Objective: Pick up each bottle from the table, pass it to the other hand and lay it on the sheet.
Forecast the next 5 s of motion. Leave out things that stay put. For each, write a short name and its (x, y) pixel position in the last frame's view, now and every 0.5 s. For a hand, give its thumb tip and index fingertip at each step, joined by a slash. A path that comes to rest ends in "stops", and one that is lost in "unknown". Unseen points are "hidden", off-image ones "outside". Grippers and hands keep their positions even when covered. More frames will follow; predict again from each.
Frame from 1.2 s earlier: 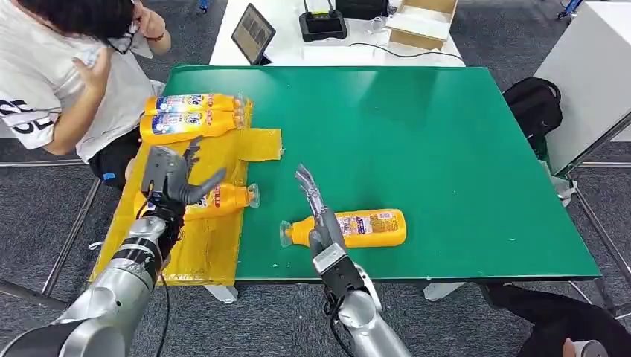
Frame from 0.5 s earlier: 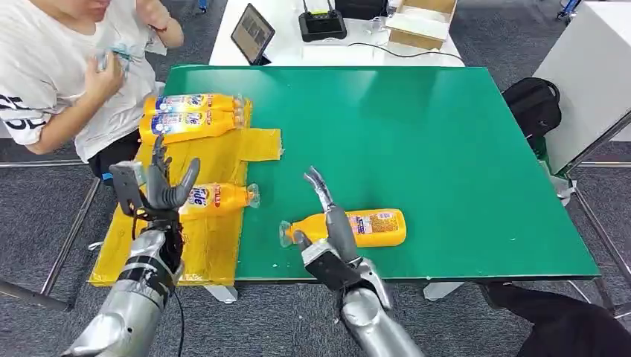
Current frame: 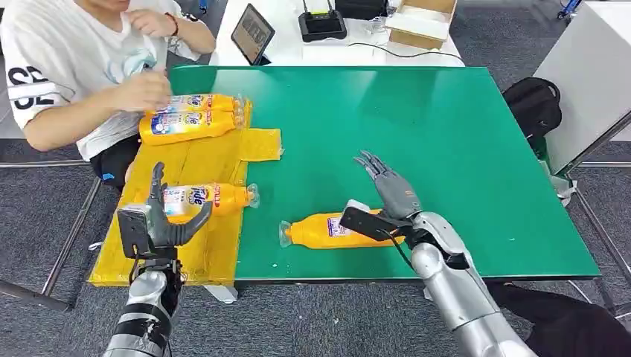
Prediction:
orange detergent bottle: (196, 200) (194, 182) (192, 165) (190, 147) stops
orange detergent bottle: (346, 229) (346, 228) (345, 228) (345, 228) (333, 222) (322, 226) (344, 173) (327, 181) (310, 190) (293, 198) (268, 213)
left robot hand: (209, 203)/(161, 164) (219, 206)/(173, 164) (228, 209)/(184, 165) (238, 212)/(196, 166) (239, 210)/(198, 166) (240, 210)/(200, 165) (232, 217)/(190, 176) (247, 225)/(212, 179) (263, 232)/(233, 182) (279, 240)/(254, 185) (281, 242)/(263, 184)
right robot hand: (373, 213)/(356, 159) (375, 222)/(361, 173) (377, 231)/(366, 186) (380, 240)/(372, 200) (367, 235)/(360, 205) (358, 242)/(353, 212) (361, 223)/(380, 177) (344, 232)/(363, 184) (327, 242)/(346, 192) (310, 251)/(329, 200) (292, 261)/(307, 209)
human hand on the left: (161, 75)/(171, 92) (153, 67)/(163, 83) (145, 59)/(155, 74) (137, 51)/(147, 65) (108, 43)/(114, 37) (123, 51)/(124, 46) stops
human hand on the right: (135, 14)/(129, 23) (140, 12)/(136, 15) (146, 10)/(142, 8) (151, 8)/(149, 1) (151, 10)/(151, 2) (151, 7)/(146, 1) stops

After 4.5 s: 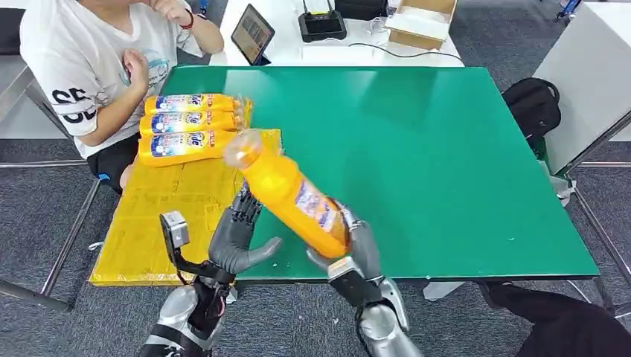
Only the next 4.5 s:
orange detergent bottle: (293, 198) (268, 213) (250, 222) (249, 222) (242, 209) (213, 176) (190, 166) (192, 188) (193, 196) (193, 200)
left robot hand: (279, 240)/(254, 185) (281, 242)/(263, 184) (279, 241)/(269, 184) (276, 238)/(270, 190) (272, 225)/(255, 186) (241, 193)/(207, 160) (206, 182)/(178, 148) (197, 204)/(204, 168) (199, 212)/(206, 175) (200, 217)/(207, 179)
right robot hand: (310, 251)/(329, 200) (292, 261)/(307, 209) (280, 266)/(289, 214) (277, 267)/(277, 209) (273, 272)/(271, 207) (282, 265)/(289, 197) (303, 250)/(307, 174) (295, 260)/(305, 172) (285, 263)/(292, 176) (279, 264)/(285, 178)
human hand on the right: (155, 9)/(150, 1) (151, 8)/(146, 2) (149, 7)/(142, 6) (150, 10)/(142, 12) (156, 11)/(151, 7) (165, 4)/(161, 1) outside (171, 3)/(167, 0) stops

